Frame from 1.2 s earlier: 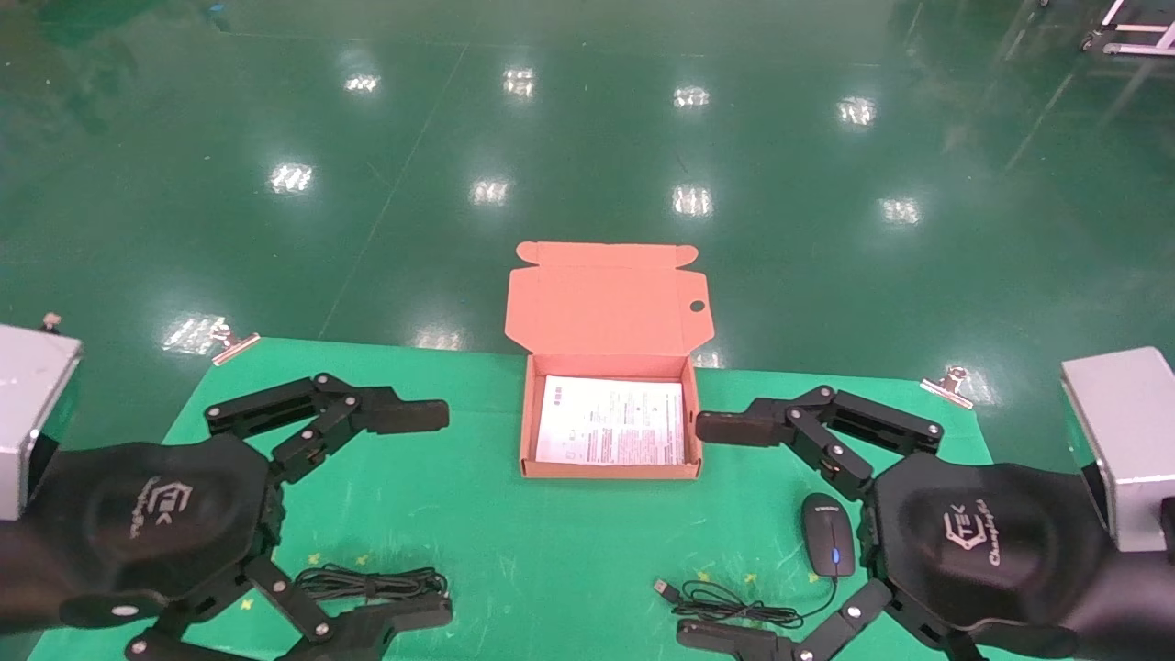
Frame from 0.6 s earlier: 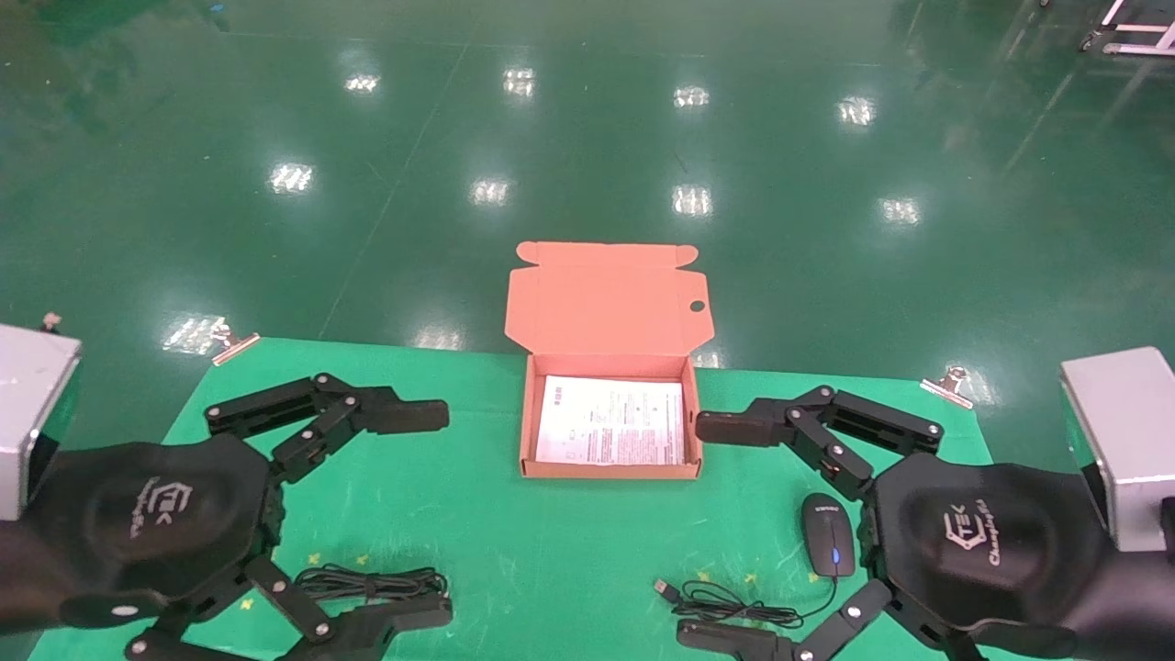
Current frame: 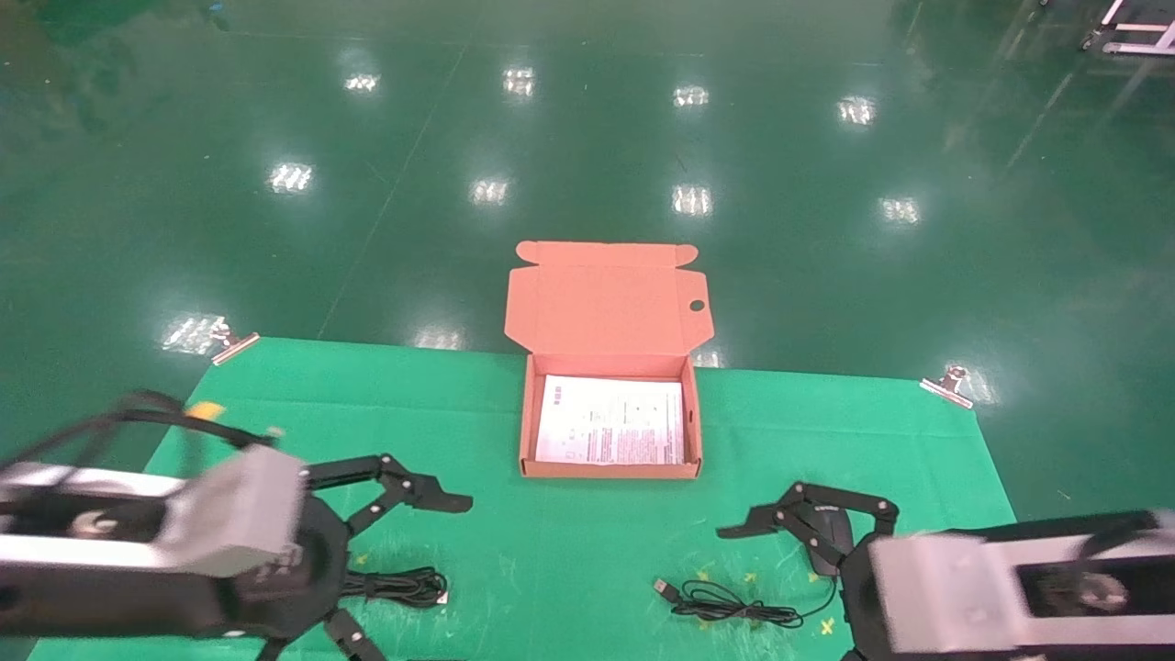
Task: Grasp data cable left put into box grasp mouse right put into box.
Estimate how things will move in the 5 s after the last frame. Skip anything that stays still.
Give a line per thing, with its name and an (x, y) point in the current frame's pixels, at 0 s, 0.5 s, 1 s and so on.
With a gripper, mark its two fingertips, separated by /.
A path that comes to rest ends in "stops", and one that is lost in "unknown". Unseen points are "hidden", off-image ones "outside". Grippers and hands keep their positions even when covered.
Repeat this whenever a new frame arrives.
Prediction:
black coiled data cable: (371, 586) (371, 586) (371, 586) (371, 586) (371, 586) (372, 586) (372, 586) (375, 527) (408, 353) (446, 221) (428, 228)
black wired mouse: (828, 534) (828, 534) (828, 534) (828, 534) (828, 534) (828, 534) (828, 534) (832, 497) (774, 350) (667, 226) (644, 253)
robot's left gripper: (455, 656)/(465, 526) (409, 635)/(428, 541) (367, 639)/(385, 558) (360, 632)/(370, 556) (357, 638)/(364, 565) (360, 631)/(366, 570) (365, 616)/(369, 585) (365, 572)/(367, 561) (407, 372)/(407, 363) (456, 218)/(454, 208) (410, 247)/(409, 238)
robot's right gripper: outside/(733, 563) outside/(784, 574) (816, 657)/(784, 576) (776, 652)/(758, 574) (776, 648)/(759, 574) (773, 641)/(759, 579) (767, 626)/(760, 594) (789, 545)/(788, 536) (763, 274)/(764, 269) (647, 127)/(648, 121) (613, 164)/(614, 159)

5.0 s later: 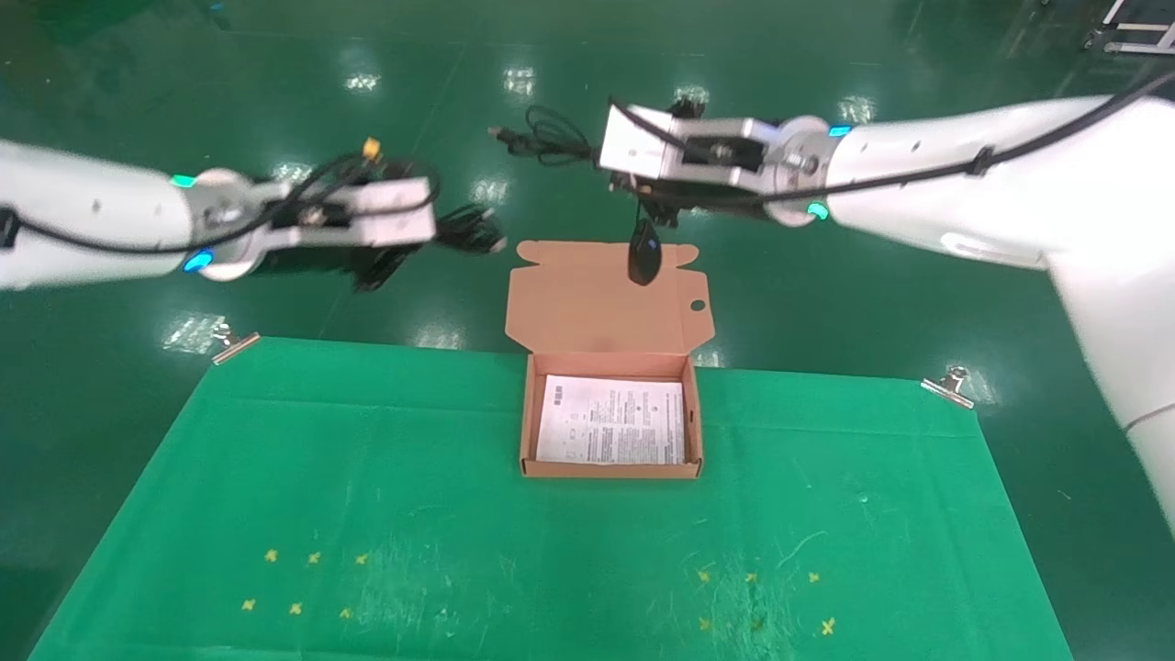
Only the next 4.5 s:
black coiled data cable: (428, 228) (332, 297) (315, 309) (320, 308) (453, 342) (561, 377) (592, 389) (593, 394) stops
black wired mouse: (644, 253) (614, 354) (583, 419) (581, 431) (594, 439) (601, 442) stops
robot's left gripper: (410, 247)/(409, 238) (318, 319)/(317, 311) (299, 329)/(298, 320) (307, 332)/(307, 324) (432, 356)/(432, 348) (559, 391)/(559, 384) (587, 395)/(587, 387) (579, 340)/(576, 320) (564, 304)/(554, 257) (555, 390)/(531, 326)
robot's right gripper: (613, 164)/(614, 159) (584, 269)/(585, 264) (576, 342)/(577, 338) (603, 366)/(605, 361) (648, 342)/(653, 326) (752, 320)/(767, 275) (788, 337)/(808, 267) (784, 286)/(805, 208) (775, 257)/(796, 175) (730, 372)/(755, 296)

